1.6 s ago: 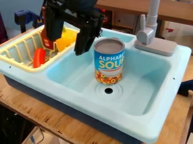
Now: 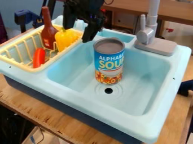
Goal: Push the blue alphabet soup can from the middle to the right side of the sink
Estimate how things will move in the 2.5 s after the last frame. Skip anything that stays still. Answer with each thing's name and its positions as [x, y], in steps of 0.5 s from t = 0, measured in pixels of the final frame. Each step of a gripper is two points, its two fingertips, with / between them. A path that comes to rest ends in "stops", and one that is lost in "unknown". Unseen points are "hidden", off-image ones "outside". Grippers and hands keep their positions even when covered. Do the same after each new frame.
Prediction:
blue alphabet soup can: [109, 61] [112, 63] [115, 65] [125, 70] [142, 77] [146, 77]
black robot gripper: [68, 29]/[86, 42] [73, 34]/[89, 47] [77, 39]/[92, 52] [85, 46]/[101, 58] [101, 57]/[119, 67] [106, 59]/[125, 67]

